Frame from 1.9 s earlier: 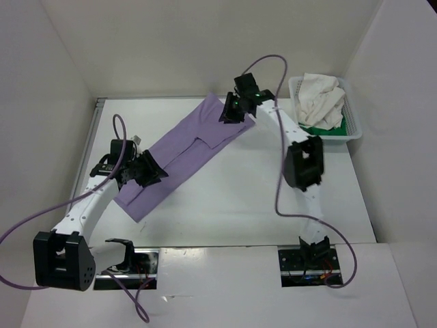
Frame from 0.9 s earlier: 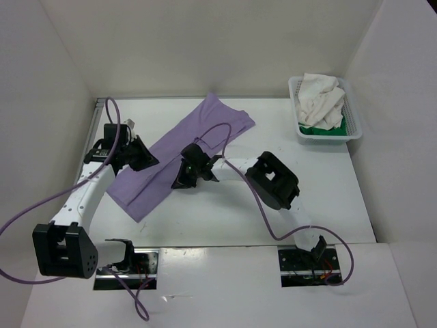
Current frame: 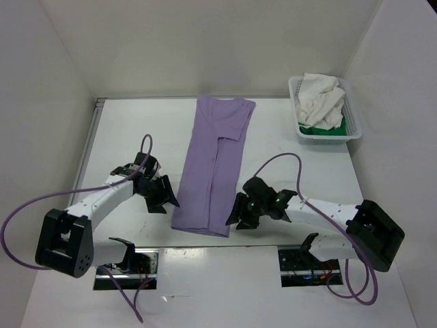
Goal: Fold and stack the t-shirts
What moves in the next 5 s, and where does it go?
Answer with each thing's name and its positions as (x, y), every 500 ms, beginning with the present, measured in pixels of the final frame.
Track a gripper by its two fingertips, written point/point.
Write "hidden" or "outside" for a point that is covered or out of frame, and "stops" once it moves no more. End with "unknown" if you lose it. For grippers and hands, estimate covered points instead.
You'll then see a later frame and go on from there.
purple t-shirt: (214, 166) (214, 166) (215, 159) (217, 145) (219, 141) (219, 139) (219, 140) (218, 148) (218, 152) stops
robot's left gripper: (167, 211)/(179, 205) (168, 226)/(177, 220) (173, 222)/(173, 222) (182, 156)/(182, 156) (194, 137)/(194, 137) (183, 133)/(190, 128) (197, 169)/(199, 167) (194, 190)/(202, 184) (177, 191)/(188, 183) (185, 189)/(186, 188) (181, 204)/(181, 204)
robot's right gripper: (227, 223)/(236, 227) (224, 231)/(230, 234) (224, 234)/(224, 234) (237, 164)/(237, 164) (247, 153)/(247, 153) (244, 143)/(247, 145) (220, 154)/(220, 154) (227, 177)/(228, 178) (235, 188)/(246, 193) (238, 193)/(238, 193) (237, 209)/(237, 209)

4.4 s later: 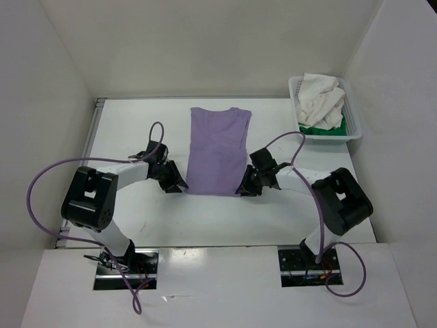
purple t-shirt: (218, 152) (218, 153) (219, 155) (220, 156) (220, 155) (222, 155) (188, 146) (125, 133) (111, 135) stops
robot's left gripper: (182, 191)/(187, 187) (184, 195)/(184, 195) (179, 193)/(179, 193) (194, 128)/(194, 128) (186, 122)/(192, 117) (186, 154)/(197, 146) (195, 144)/(195, 144) (112, 147)/(118, 129) (122, 148)/(128, 136) (186, 162)/(190, 159) (197, 177)/(202, 173)
robot's right gripper: (237, 193)/(240, 194) (239, 198)/(239, 198) (240, 199)/(240, 199) (248, 141)/(248, 141) (247, 128)/(252, 131) (240, 157)/(241, 157) (240, 157)/(245, 160) (238, 161)/(245, 164) (249, 128)/(249, 128) (327, 100)/(335, 108) (323, 110)/(323, 110)

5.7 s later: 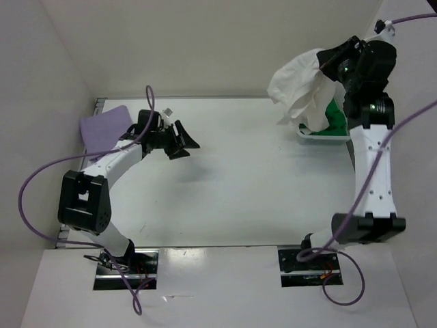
white t-shirt: (305, 90) (222, 140) (225, 177) (225, 177) (225, 177) (225, 177) (225, 177) (226, 176) (226, 170) (220, 148) (221, 136)
robot's left gripper: (190, 153)/(199, 146) (148, 138)/(154, 126) (155, 169)/(166, 159) (168, 198)/(183, 191) (168, 192)/(181, 186) (168, 196)/(181, 188) (165, 199)/(178, 192) (166, 203)/(174, 198) (173, 199)/(173, 199) (153, 130)/(153, 130) (101, 75)/(101, 75)
robot's right gripper: (318, 53)/(318, 53) (243, 88)/(243, 88) (254, 137)/(257, 139) (230, 169)/(237, 170) (193, 160)/(200, 159) (190, 163)/(196, 161) (195, 161)/(195, 161) (205, 148)/(205, 148) (220, 134)/(220, 134) (277, 92)/(277, 92) (313, 56)/(313, 56)

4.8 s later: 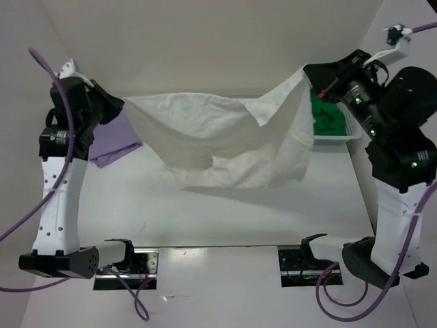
white t-shirt: (224, 135) (216, 137) (208, 97) (206, 105) (204, 148) (205, 153) (209, 144) (213, 112) (222, 119) (216, 107) (206, 91)
robot's left gripper: (122, 100)/(122, 100) (120, 80)/(120, 80) (103, 43)/(103, 43) (107, 91)/(107, 91) (120, 175)/(120, 175) (125, 164)/(125, 164) (133, 179)/(133, 179) (98, 40)/(98, 40) (72, 36)/(72, 36) (123, 82)/(123, 82) (76, 30)/(76, 30)
robot's right gripper: (306, 65)/(306, 65) (286, 50)/(286, 50) (309, 16)/(309, 16) (298, 100)/(298, 100) (285, 177)/(285, 177) (287, 174)/(287, 174) (286, 196)/(286, 196) (330, 38)/(330, 38) (368, 28)/(368, 28) (281, 59)/(281, 59) outside

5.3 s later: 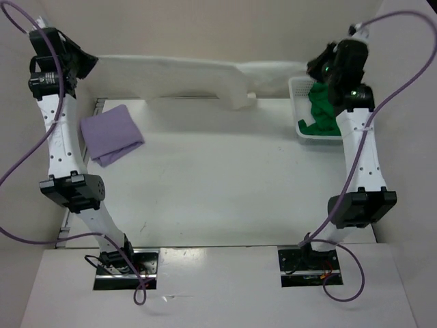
white t-shirt: (199, 81) (206, 136) (205, 148) (206, 142) (205, 138) (205, 138) (205, 138) (207, 141) (212, 151) (214, 154) (214, 154)
robot's left gripper: (94, 57)/(94, 57) (121, 168)/(121, 168) (130, 180)/(130, 180) (129, 159)/(129, 159) (127, 154)/(129, 152) (125, 174)/(130, 167) (135, 181)/(137, 177) (136, 178)/(136, 178) (138, 195)/(138, 194) (136, 183)/(137, 180) (160, 178)/(160, 178)
robot's right gripper: (311, 62)/(311, 62) (293, 169)/(293, 169) (281, 185)/(281, 185) (271, 130)/(271, 130) (266, 122)/(266, 122) (277, 146)/(277, 146) (276, 164)/(283, 169) (282, 166)/(282, 166) (298, 181)/(298, 181) (290, 170)/(290, 170) (262, 183)/(266, 186)

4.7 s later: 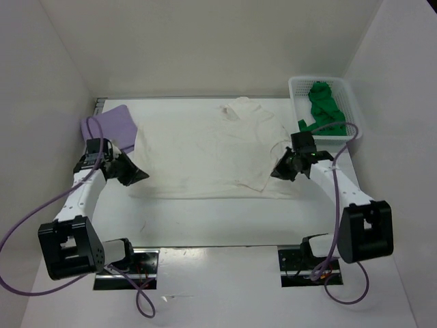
white t-shirt: (214, 154) (214, 154) (214, 154) (214, 154) (214, 154) (214, 154) (214, 154) (215, 164) (215, 176) stops
robot's left gripper: (148, 175)/(148, 175) (160, 179)/(160, 179) (160, 179)/(160, 179) (160, 179)/(160, 179) (161, 179)/(161, 179) (161, 179)/(161, 179) (185, 176)/(185, 176) (180, 195)/(180, 195) (174, 196)/(176, 194) (144, 139)/(146, 136) (138, 123)/(144, 120)
robot's right gripper: (273, 174)/(273, 174) (258, 185)/(262, 187) (258, 189)/(263, 193) (258, 187)/(259, 187) (250, 163)/(250, 163) (230, 155)/(236, 158) (244, 167)/(244, 167) (249, 192)/(249, 192) (249, 195)/(249, 195) (232, 157)/(232, 157) (230, 163)/(230, 163)

